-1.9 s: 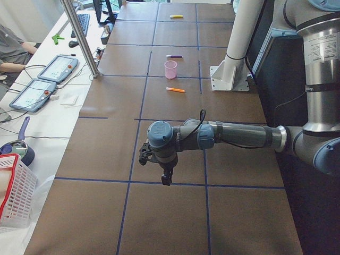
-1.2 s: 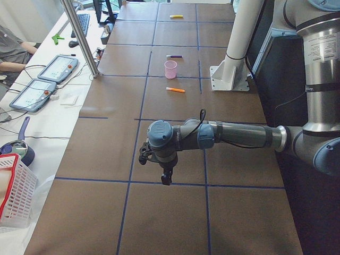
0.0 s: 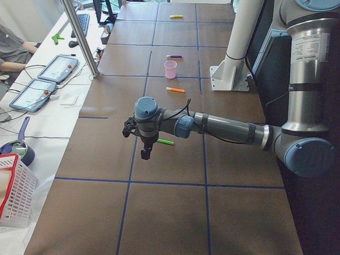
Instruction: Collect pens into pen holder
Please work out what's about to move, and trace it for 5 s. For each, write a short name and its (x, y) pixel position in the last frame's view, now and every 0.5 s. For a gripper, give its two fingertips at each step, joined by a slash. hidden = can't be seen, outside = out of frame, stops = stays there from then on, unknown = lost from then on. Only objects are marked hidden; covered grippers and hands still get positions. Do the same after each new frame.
green pen: (164, 141) (164, 141) (164, 141) (164, 141) (164, 141) (164, 141) (164, 141) (163, 138) (162, 133) (161, 129) (162, 109)
robot's left gripper: (148, 158)/(155, 142) (152, 154)/(157, 139) (152, 151)/(156, 138) (150, 146)/(154, 134) (152, 143)/(155, 134) (153, 142)/(156, 134) (155, 144)/(158, 135) (157, 144)/(160, 136) (159, 141)/(160, 138) (157, 132)/(158, 130) (152, 109)/(153, 107)

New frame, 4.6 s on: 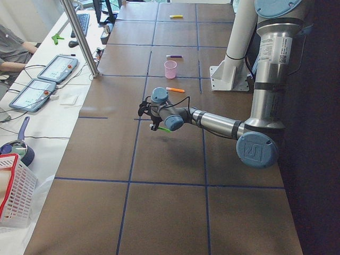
green pen: (160, 129) (162, 105) (164, 82) (166, 59) (166, 56) (166, 56) (168, 64) (170, 69) (170, 69) (171, 70) hidden
robot's left gripper: (157, 130)/(158, 127) (151, 105)/(152, 102) (152, 76)/(154, 74) (162, 59)/(163, 57) (163, 54)/(164, 52) (162, 55)/(162, 53) (165, 61)/(166, 59) (165, 62)/(167, 57) (167, 62)/(170, 55) (171, 71)/(173, 64) (171, 78)/(174, 70)

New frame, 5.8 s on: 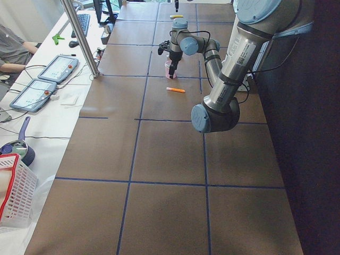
yellow pen: (176, 16) (176, 16) (176, 16) (176, 16) (176, 16) (175, 16) (169, 14) (164, 12) (159, 16) hidden hidden
robot's left gripper: (171, 79)/(175, 70) (171, 78)/(175, 70) (171, 78)/(175, 70) (171, 78)/(175, 70) (171, 78)/(175, 70) (171, 78)/(175, 70) (171, 78)/(175, 70) (171, 78)/(175, 70) (169, 81)/(171, 72) (166, 84)/(168, 74) (165, 85)/(168, 75)
robot's right gripper: (177, 11)/(176, 7) (174, 15)/(173, 11) (174, 17)/(173, 13) (175, 18)/(174, 15) (176, 18)/(175, 16) (175, 18)/(175, 17) (170, 16)/(170, 15) (163, 12)/(163, 11) (159, 14)/(158, 13) (155, 25)/(155, 24) (159, 43)/(159, 43)

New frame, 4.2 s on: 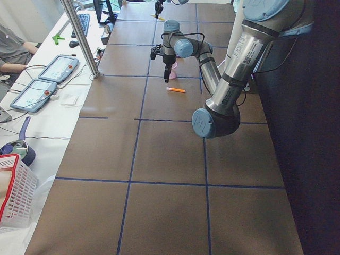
yellow pen: (157, 18) hidden hidden hidden hidden (172, 65) (172, 67) (172, 68) hidden hidden hidden
robot's left gripper: (167, 82)/(169, 73) (165, 85)/(168, 75) (165, 85)/(168, 75) (165, 84)/(168, 75) (165, 84)/(168, 74) (165, 84)/(168, 74) (166, 83)/(168, 73) (169, 83)/(171, 74) (169, 86)/(171, 77) (168, 89)/(170, 80) (171, 90)/(171, 84)
robot's right gripper: (156, 18)/(156, 17) (156, 34)/(155, 33) (163, 49)/(163, 49) (165, 57)/(165, 55) (167, 60)/(166, 59) (169, 62)/(168, 60) (168, 60)/(166, 55) (166, 52)/(164, 47) (163, 43)/(164, 37) (166, 35)/(165, 29) (167, 32)/(166, 27)

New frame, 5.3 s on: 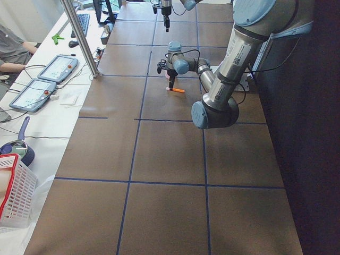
orange pen: (175, 90) (175, 90) (175, 90) (175, 89) (175, 86) (171, 76) (167, 65) (164, 57) (168, 61) (171, 65) (174, 68)
robot's left gripper: (171, 90)/(172, 85) (172, 91)/(173, 85) (173, 92)/(174, 87) (172, 91)/(173, 89) (172, 89)/(172, 87) (165, 73)/(165, 71) (160, 58)/(160, 56) (160, 56)/(161, 54) (163, 59)/(164, 57) (166, 59)/(167, 58) (166, 59)/(170, 52)

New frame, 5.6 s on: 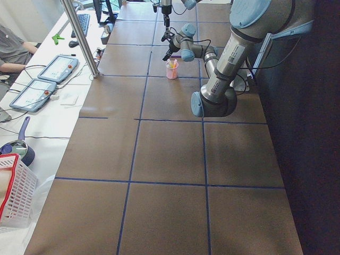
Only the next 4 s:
robot's left gripper: (164, 60)/(169, 52) (162, 69)/(167, 61) (162, 77)/(165, 67) (162, 82)/(165, 72) (163, 80)/(166, 70) stops
robot's right gripper: (167, 31)/(166, 26) (167, 32)/(166, 26) (168, 34)/(167, 28) (169, 44)/(169, 37) (167, 54)/(167, 48) (168, 57)/(169, 51) (171, 59)/(172, 54) stops

